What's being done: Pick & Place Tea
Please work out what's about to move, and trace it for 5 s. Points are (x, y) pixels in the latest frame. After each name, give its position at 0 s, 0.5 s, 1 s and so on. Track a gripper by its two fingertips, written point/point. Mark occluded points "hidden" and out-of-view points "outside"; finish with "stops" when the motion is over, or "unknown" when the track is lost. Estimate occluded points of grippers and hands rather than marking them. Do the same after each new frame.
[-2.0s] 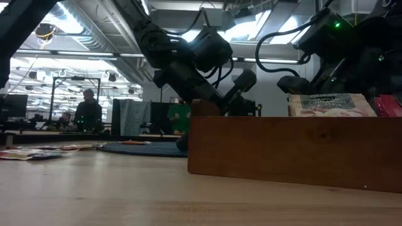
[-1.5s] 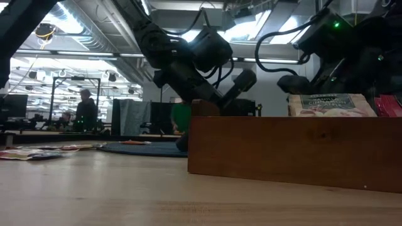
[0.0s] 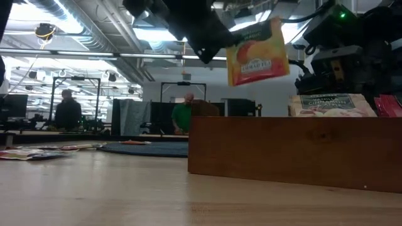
yellow mango tea bag: (257, 52) (253, 90) (249, 109) (247, 116) (244, 123) stops
yellow mango tea bag: (82, 147) (82, 147) (82, 147) (82, 147) (82, 147) (82, 147) (82, 147) (90, 146) (110, 143) (135, 143) (144, 143)
yellow mango tea bag: (134, 143) (134, 143) (134, 143) (134, 143) (134, 143) (134, 143) (134, 143) (134, 143) (137, 143) (147, 143) (151, 143)
round blue-grey mat: (158, 149) (158, 149) (158, 149) (158, 149) (158, 149) (158, 149) (158, 149) (158, 149) (161, 149) (174, 148) (180, 148)
robot's left gripper: (233, 41)/(233, 41) (232, 78)/(232, 78) (225, 95)/(224, 95) (223, 99)/(220, 95) (191, 60)/(191, 56) (138, 93)/(139, 90) (75, 121)/(77, 120) (66, 145)/(67, 145) (89, 149)/(89, 149) (114, 155)/(114, 155) (120, 154)/(120, 154)
robot's right gripper: (335, 151)/(337, 153) (335, 151)/(336, 153) (334, 151)/(335, 153) (331, 151)/(332, 153) (319, 146)/(320, 148) (249, 81)/(250, 84) (221, 73)/(222, 76) (204, 77)/(205, 80) (201, 80)/(203, 83) (175, 98)/(183, 111) (158, 120)/(166, 133)

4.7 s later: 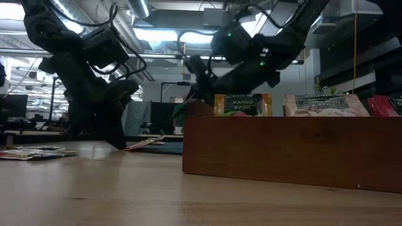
yellow mango tea bag: (144, 143) (144, 143) (144, 143) (145, 143) (145, 142) (143, 142) (141, 132) (177, 81) (243, 49) (254, 67) (251, 80)
robot's left gripper: (117, 155)/(117, 155) (120, 154)/(120, 154) (119, 154)/(119, 154) (120, 154)/(121, 154) (121, 154)/(121, 153) (121, 153)/(122, 153) (136, 113)/(137, 113) (144, 67)/(144, 67) stops
robot's right gripper: (172, 118)/(181, 131) (150, 125)/(159, 137) (160, 128)/(170, 136) (161, 129)/(171, 137) (158, 134)/(168, 142) (159, 135)/(160, 136) (159, 134)/(160, 135) (187, 73)/(187, 73) (260, 37)/(260, 37) (268, 51)/(268, 51) (257, 58)/(257, 58)

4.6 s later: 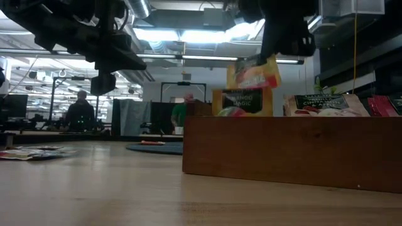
yellow mango tea bag: (242, 122) (240, 126) (237, 129) (234, 133) (234, 133) (234, 133) (234, 133) (234, 133) (234, 133) (227, 133) (214, 133)
yellow mango tea bag: (254, 73) (250, 82) (246, 91) (242, 100) (245, 108) (246, 111) (246, 111) (245, 111) (242, 110) (235, 109) (225, 105)
wooden tea box: (297, 151) (297, 151) (296, 151) (296, 151) (296, 151) (296, 151) (296, 151) (296, 151) (296, 151) (291, 151) (284, 150)
robot's right gripper: (267, 57)/(267, 57) (257, 59)/(257, 59) (266, 59)/(266, 59) (258, 76)/(259, 76) (257, 72)/(261, 80) (252, 75)/(256, 83) (249, 73)/(252, 81) (242, 86)/(245, 93) (241, 89)/(241, 89) (237, 86)/(237, 87) (231, 83)/(231, 83)

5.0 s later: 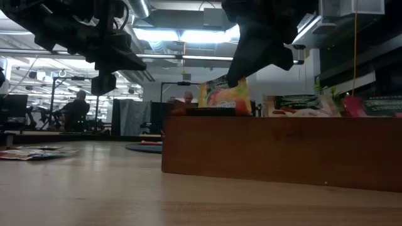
yellow mango tea bag: (225, 105) (226, 113) (228, 119) stops
robot's left gripper: (146, 69)/(146, 68) (146, 69)/(146, 68) (146, 69)/(146, 68) (147, 67)/(147, 66) outside outside (174, 61)/(174, 61) (182, 95)/(181, 95) (180, 102)/(180, 102) (174, 103)/(173, 103) (171, 131)/(171, 131)
robot's right gripper: (231, 83)/(231, 83) (231, 79)/(231, 80) (226, 74)/(231, 81) (231, 52)/(233, 63) (269, 42)/(269, 43) outside outside outside outside outside outside

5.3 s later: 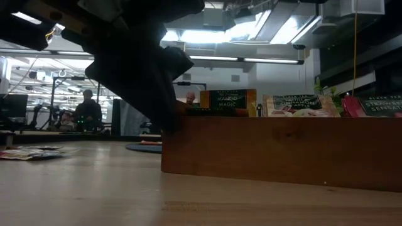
yellow mango tea bag: (213, 132) (218, 130) (226, 126) (228, 132) (227, 141) stops
yellow mango tea bag: (228, 121) (230, 121) (233, 124) (233, 135) (230, 141) stops
robot's left gripper: (176, 129)/(176, 129) (200, 101)/(200, 101) (210, 99)/(209, 99) (215, 105)/(215, 105) (214, 58)/(214, 58) (203, 37)/(203, 37) (192, 45)/(192, 45) (159, 50)/(159, 50) (142, 88)/(142, 88) (144, 113)/(144, 113) (148, 137)/(148, 137)
robot's right gripper: outside outside outside outside outside outside outside outside (199, 27)/(200, 32) (194, 45)/(196, 49) (196, 49)/(198, 53)

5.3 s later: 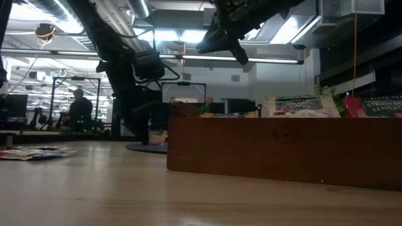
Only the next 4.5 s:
yellow mango tea bag: (156, 137) (155, 137) (155, 136) (156, 136) (158, 136) (156, 134) (152, 119) (186, 65) hidden hidden
robot's left gripper: (142, 147)/(143, 147) (136, 153)/(136, 153) (136, 154)/(135, 154) (139, 154)/(139, 154) (142, 153)/(142, 153) (145, 150)/(145, 150) (131, 116)/(131, 116) (125, 106)/(125, 106) (132, 103)/(132, 103) (145, 93)/(145, 93)
robot's right gripper: (196, 50)/(198, 53) (195, 57)/(197, 61) (180, 93)/(189, 103) (170, 115)/(178, 123) (163, 120)/(170, 128) (167, 124)/(167, 124) (165, 120)/(165, 120) (189, 55)/(189, 55) (231, 3)/(231, 3) outside

